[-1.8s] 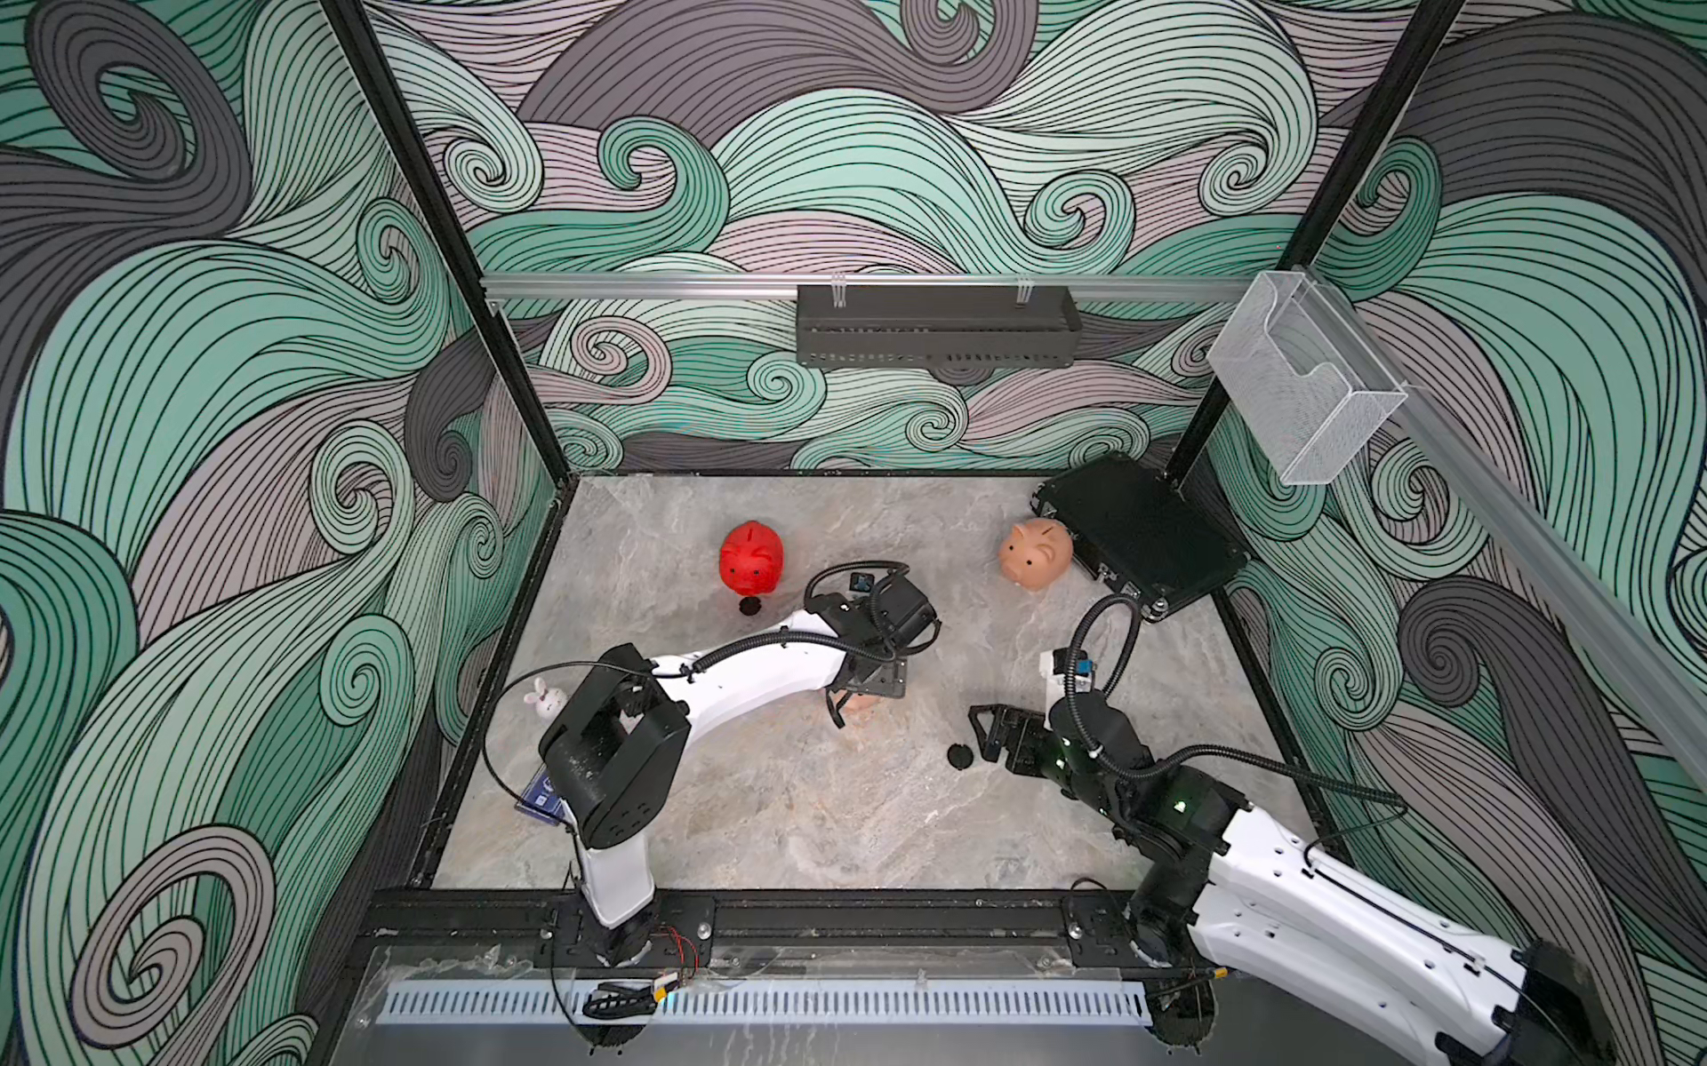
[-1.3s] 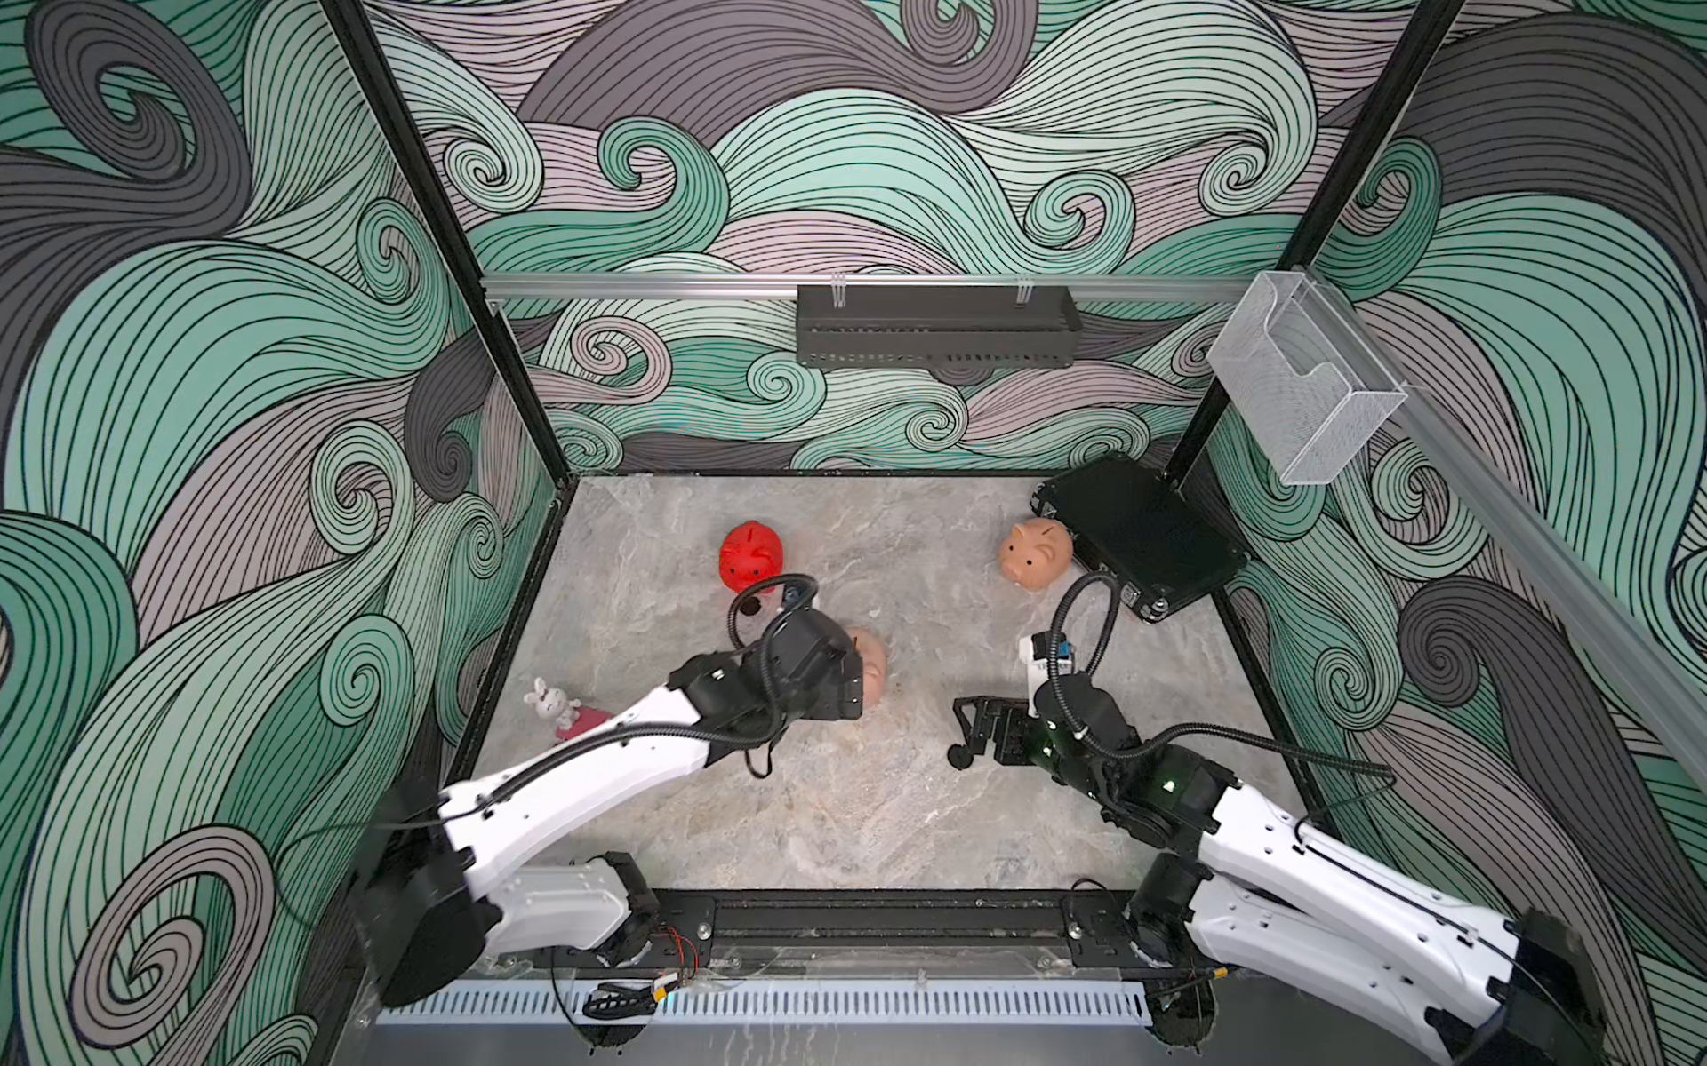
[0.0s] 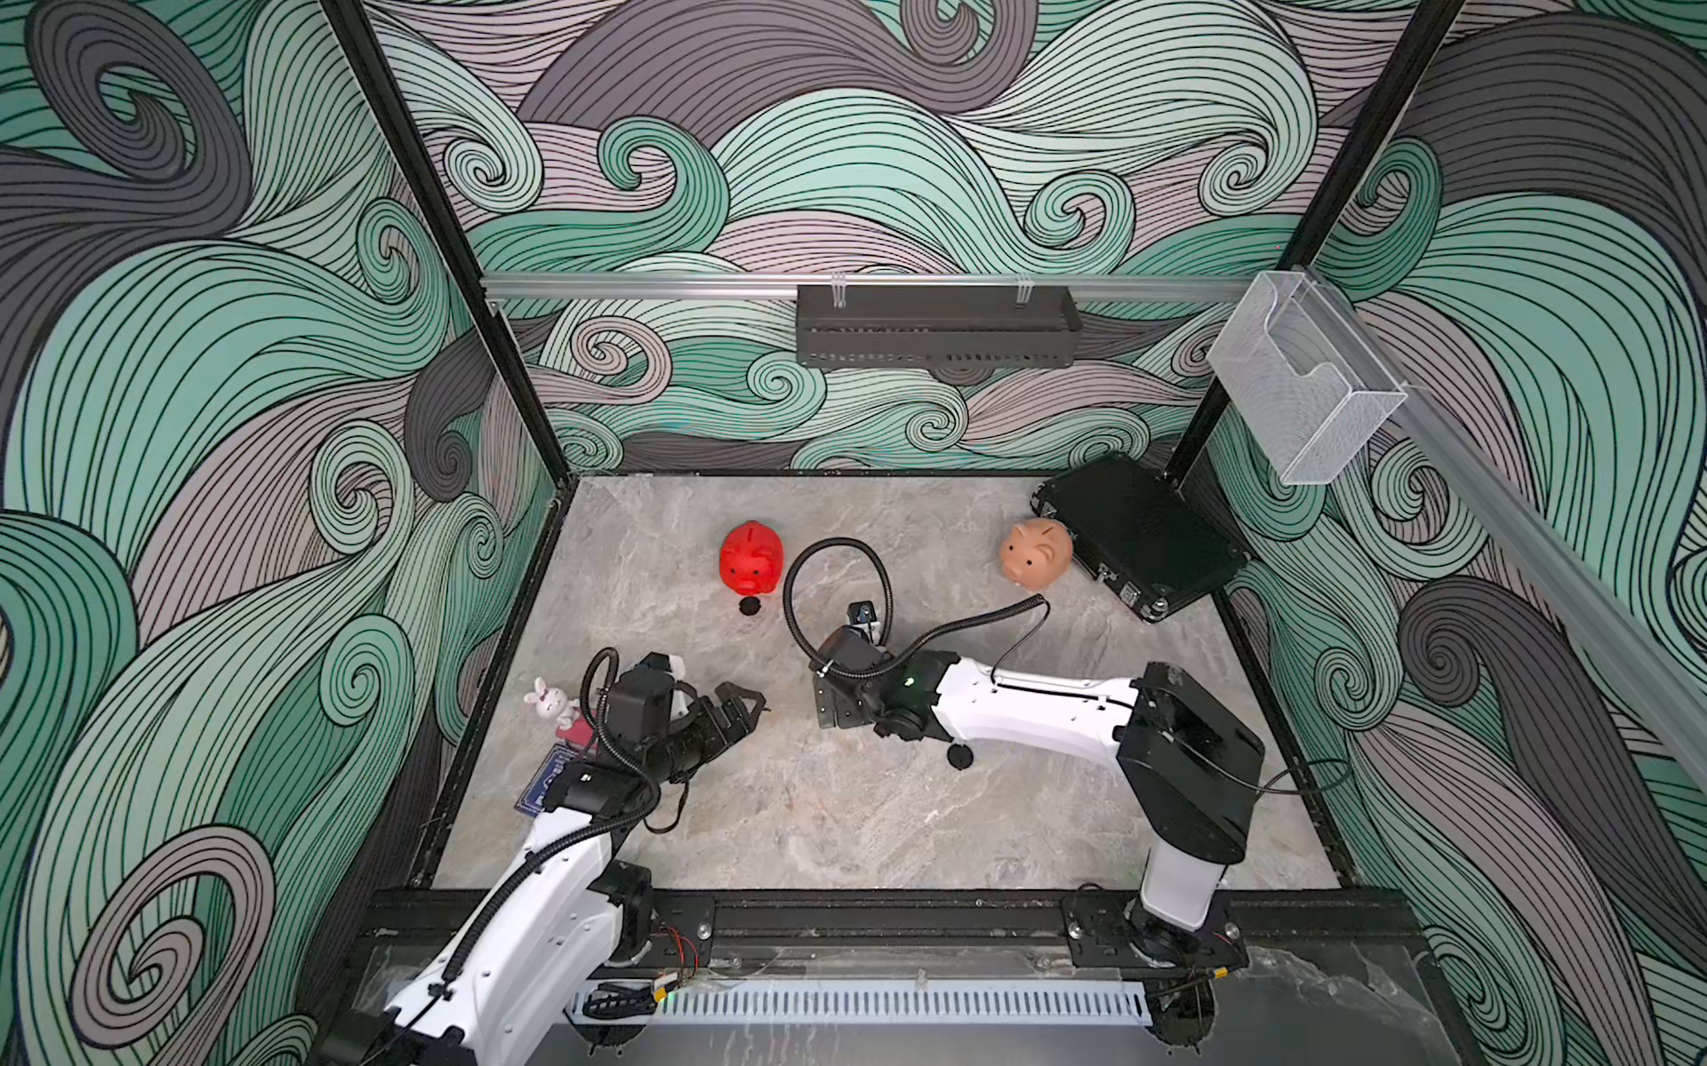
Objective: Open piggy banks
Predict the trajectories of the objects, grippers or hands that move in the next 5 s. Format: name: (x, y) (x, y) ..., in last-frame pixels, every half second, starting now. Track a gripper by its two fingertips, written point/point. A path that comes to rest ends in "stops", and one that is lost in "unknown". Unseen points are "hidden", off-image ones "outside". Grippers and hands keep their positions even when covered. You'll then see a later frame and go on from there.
light pink piggy bank: hidden hidden (837, 625) (836, 584) (834, 570) stops
robot's left gripper: (717, 734)/(761, 698) (717, 720)/(758, 685) (716, 676)/(753, 640) (723, 651)/(759, 616) (724, 647)/(761, 613) (723, 648)/(763, 612) (773, 716)/(816, 699) (841, 746)/(884, 742) (862, 754)/(905, 753) stops
robot's right gripper: (827, 692)/(891, 681) (829, 680)/(886, 665) (822, 652)/(874, 634) (823, 619)/(872, 604) (819, 596)/(867, 583) (816, 594)/(867, 580) (896, 646)/(946, 636) (963, 726)/(983, 724) (957, 748)/(966, 747) (955, 752)/(964, 750) (954, 762)/(963, 761)

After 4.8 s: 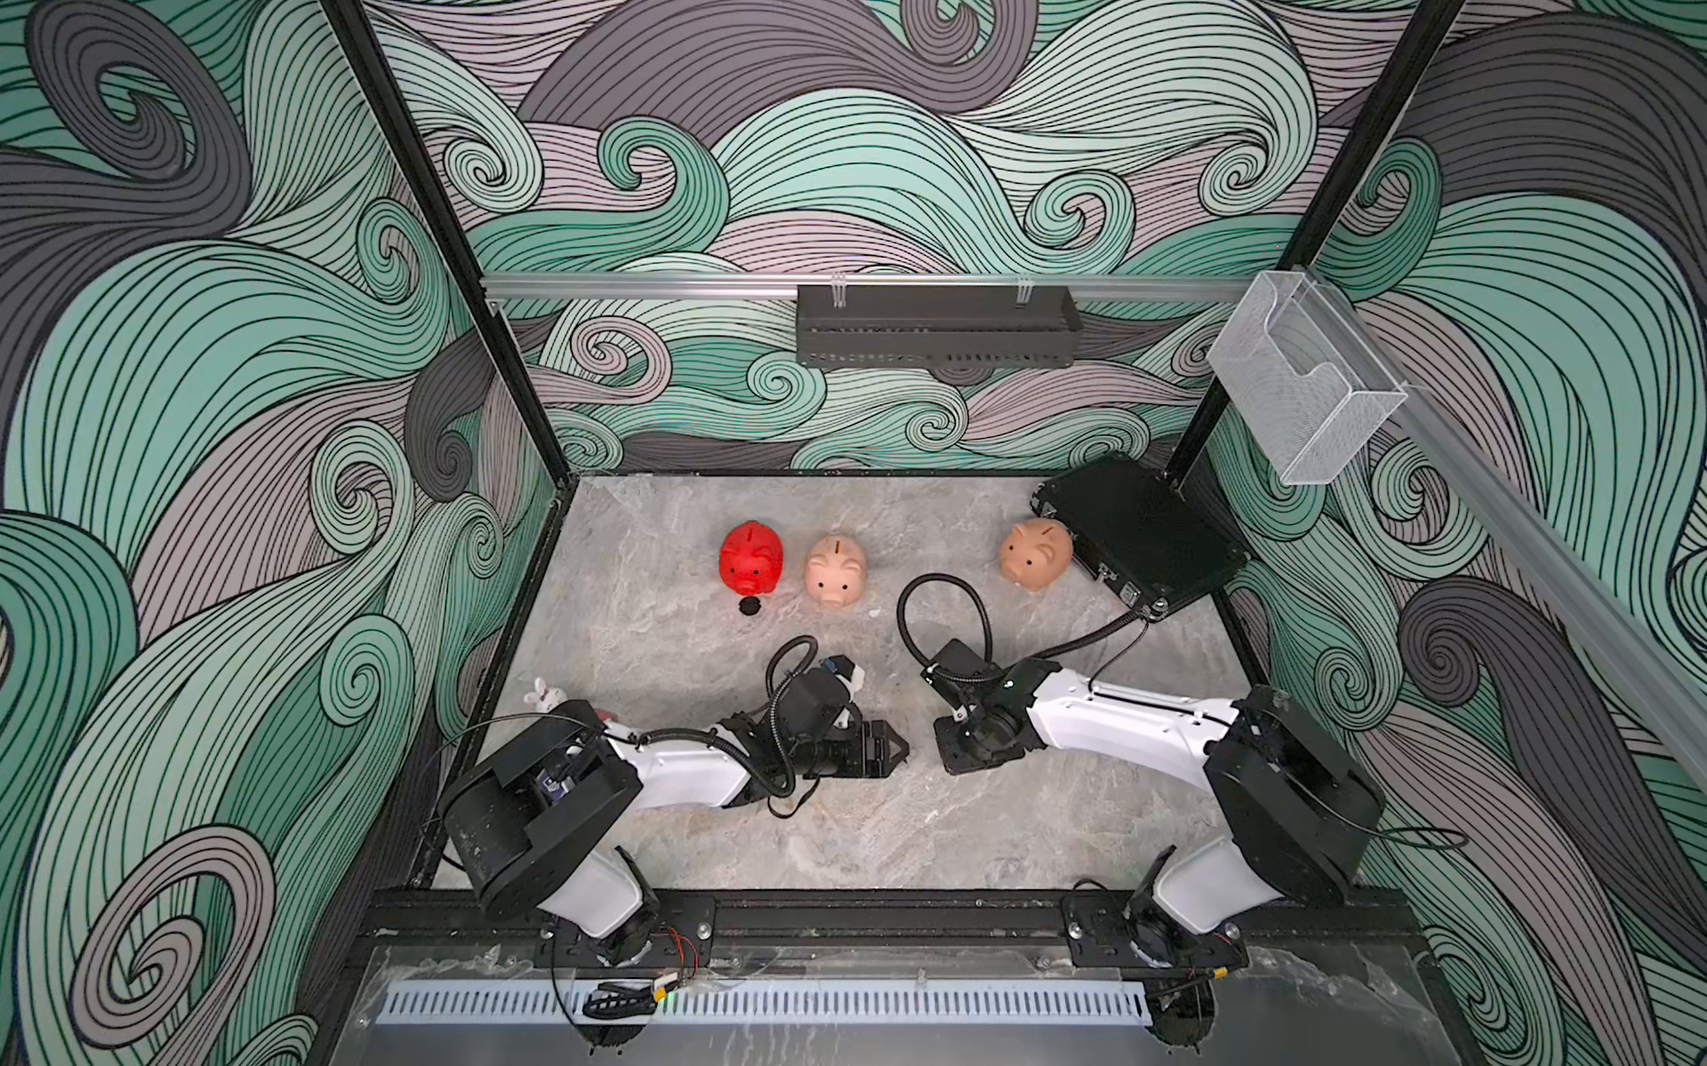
black round plug: hidden hidden hidden (878, 682) (839, 643) (836, 627) stops
robot's left gripper: (863, 750)/(906, 749) (862, 749)/(906, 748) (849, 735)/(894, 734) (759, 669)/(807, 654) (740, 656)/(783, 632) (745, 659)/(787, 635) (747, 660)/(788, 637) (749, 661)/(789, 637) (748, 661)/(790, 637) (813, 643)/(860, 633) (917, 583)/(968, 582)
robot's right gripper: (954, 757)/(963, 756) (956, 761)/(961, 760) (951, 748)/(953, 748) (880, 683)/(881, 683) (844, 643)/(845, 643) (837, 623)/(838, 623) (838, 612)/(840, 612) (829, 612)/(833, 614) (828, 619)/(834, 622) (927, 589)/(939, 592) (1032, 528)/(1047, 536)

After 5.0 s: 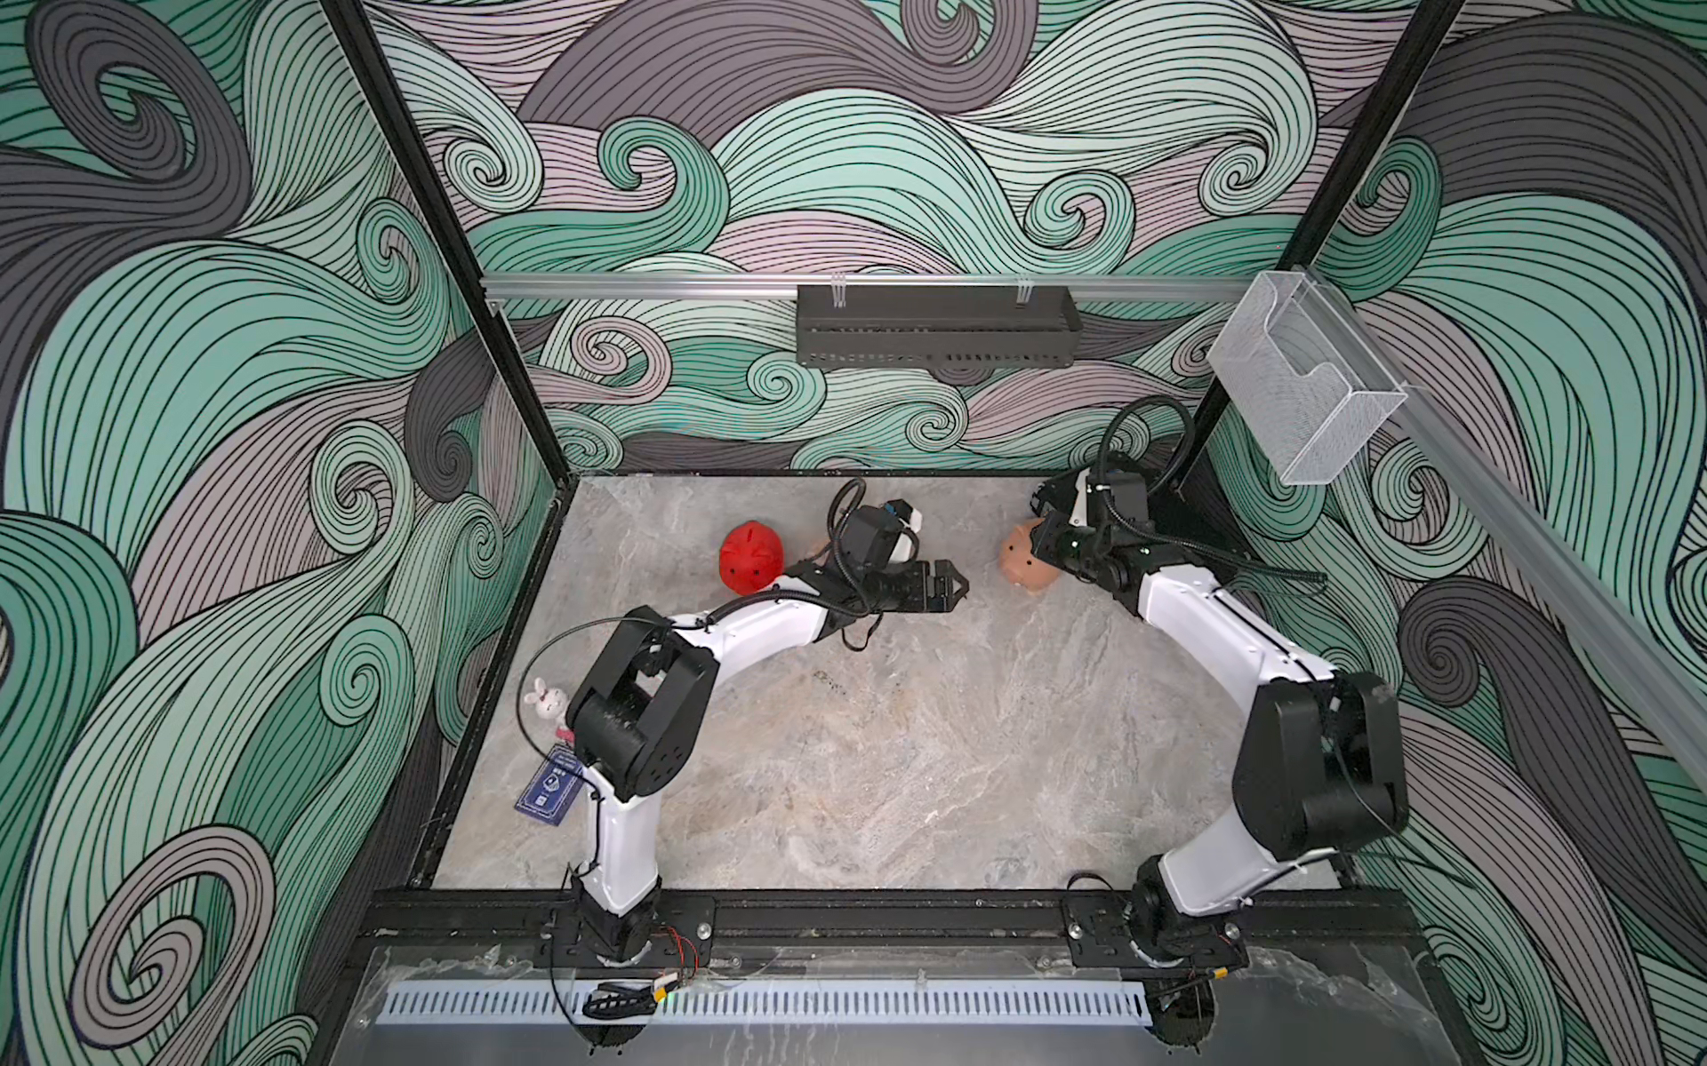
peach-orange piggy bank: (1035, 552) (1035, 552) (1030, 554) (1010, 594) (948, 679) (938, 688) (930, 690) (920, 692) stops
robot's left gripper: (913, 586)/(964, 584) (941, 561)/(992, 561) (941, 561)/(992, 562) (913, 607)/(966, 606) (852, 680)/(906, 682) (889, 657)/(948, 667) (890, 666)/(952, 680) (877, 663)/(945, 673) stops
robot's right gripper: (1030, 532)/(1046, 539) (1041, 511)/(1067, 523) (1031, 511)/(1062, 524) (1012, 552)/(1043, 564) (942, 630)/(976, 638) (1001, 651)/(1033, 662) (966, 674)/(989, 684) (980, 674)/(1004, 685) (950, 692)/(970, 700) (985, 683)/(1012, 693) (1010, 703)/(1041, 714)

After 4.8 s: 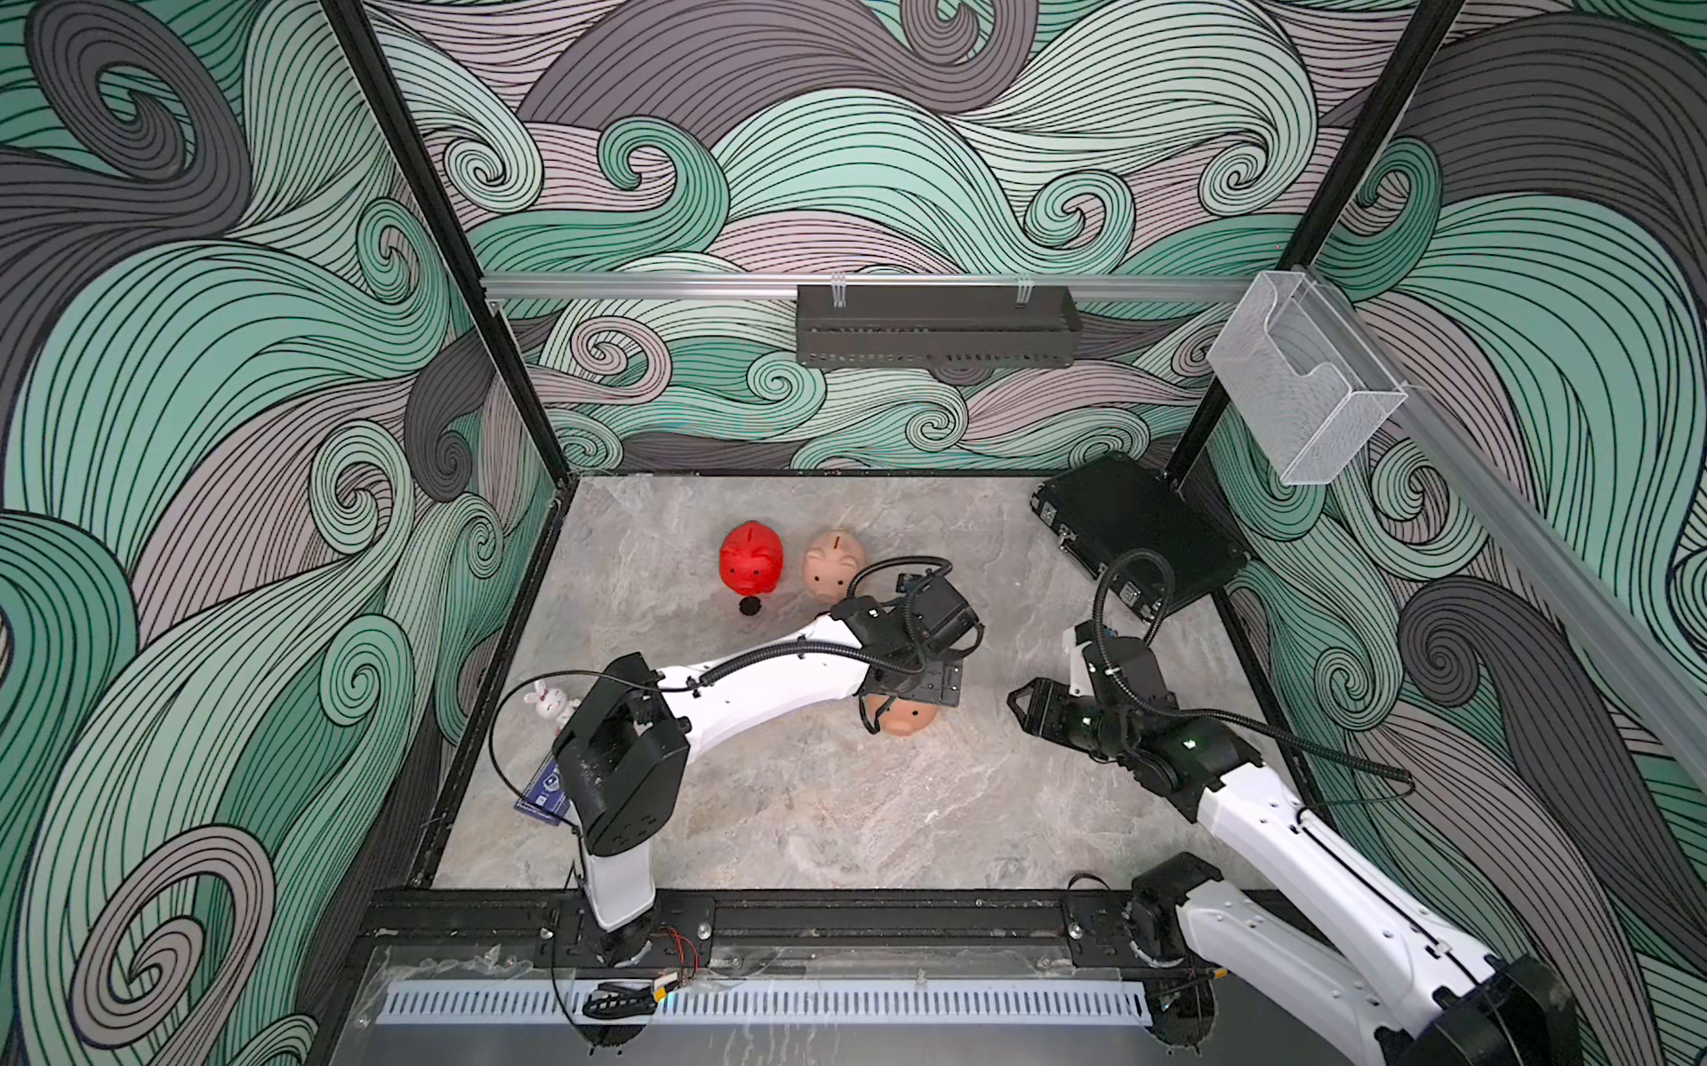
peach-orange piggy bank: (907, 693) (907, 693) (907, 693) (907, 699) (899, 697) (896, 693) (890, 695) (879, 694) (867, 696) (848, 701) (842, 704)
robot's left gripper: (874, 671)/(944, 679) (869, 683)/(938, 693) (872, 684)/(931, 692) (879, 690)/(937, 699) (857, 700)/(909, 697) (856, 705)/(896, 694) (857, 707)/(894, 695) (843, 713)/(886, 697) (827, 720)/(869, 703) (806, 714)/(848, 695) (793, 705)/(840, 686)
robot's right gripper: (1009, 698)/(1039, 709) (1011, 707)/(1043, 717) (1012, 708)/(1044, 718) (999, 703)/(1026, 710) (983, 707)/(1009, 709) (958, 719)/(984, 719) (952, 718)/(977, 718) (950, 717)/(976, 718) (950, 726)/(976, 728) (940, 721)/(966, 723) (898, 702)/(920, 701)

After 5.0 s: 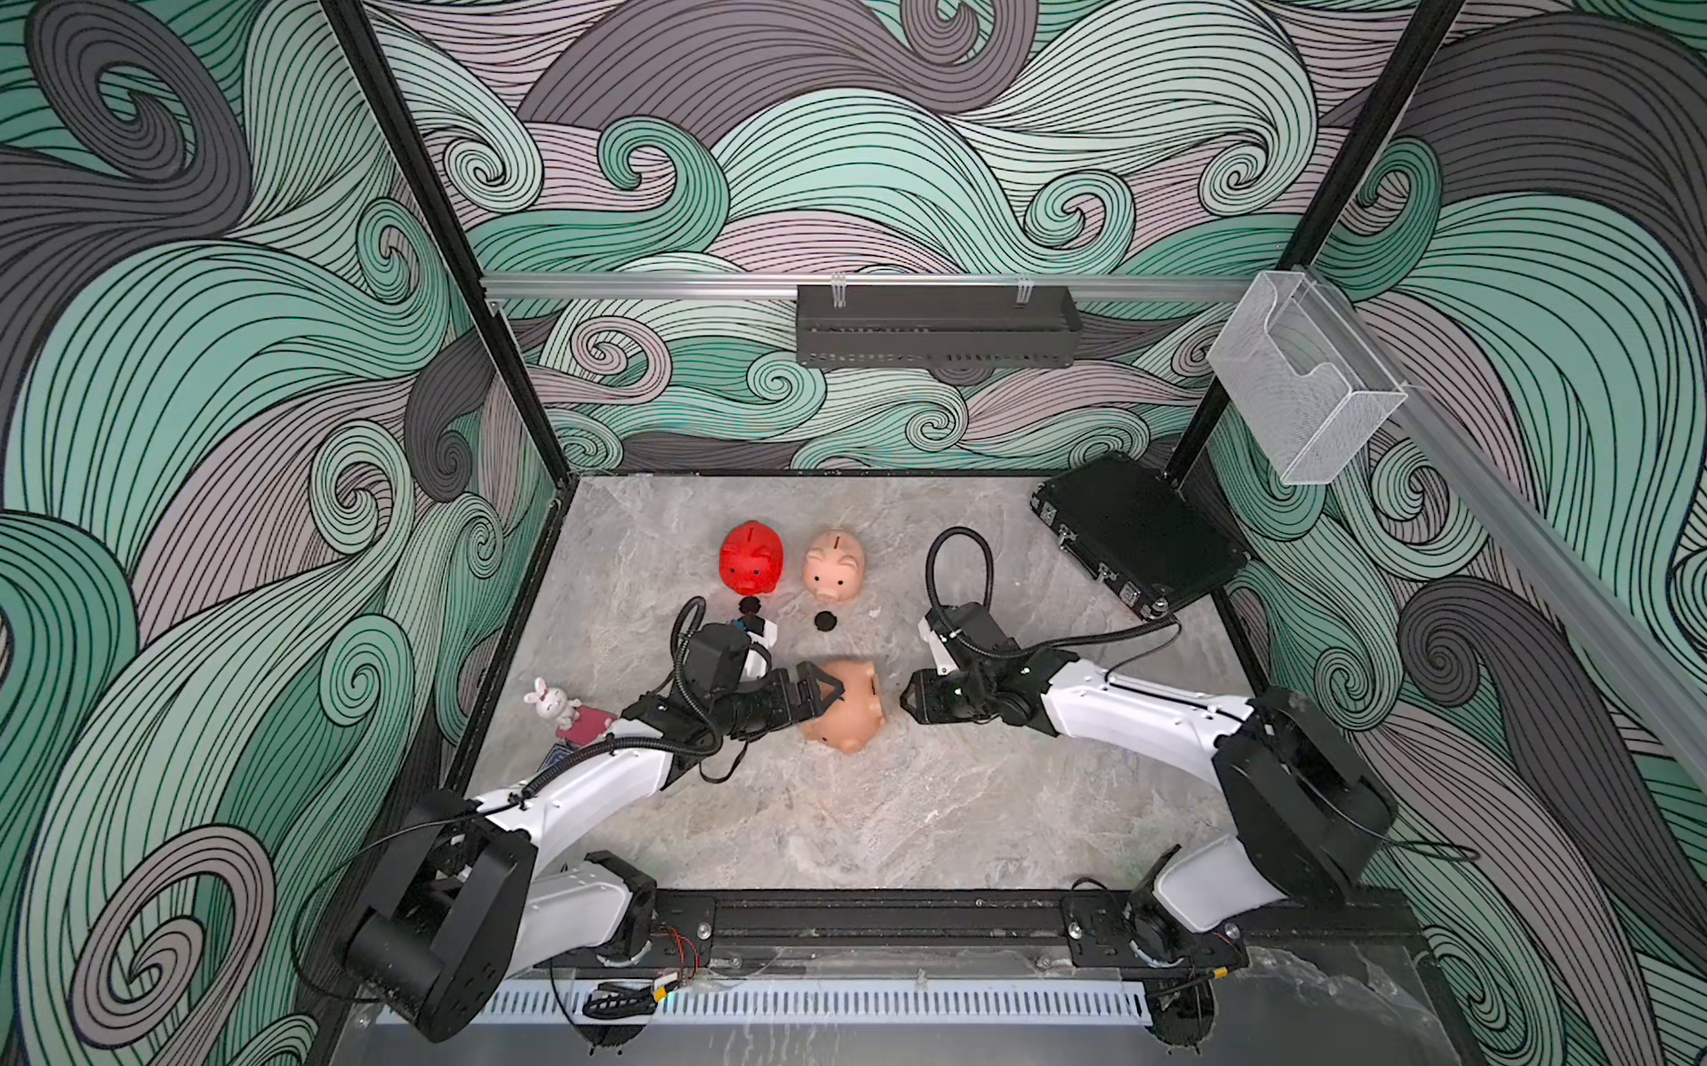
robot's right gripper: (901, 702)/(922, 702) (875, 717)/(895, 715) (868, 719)/(887, 718) (868, 716)/(887, 715) (866, 715)/(885, 714) (894, 700)/(910, 702) (873, 692)/(884, 697) stops

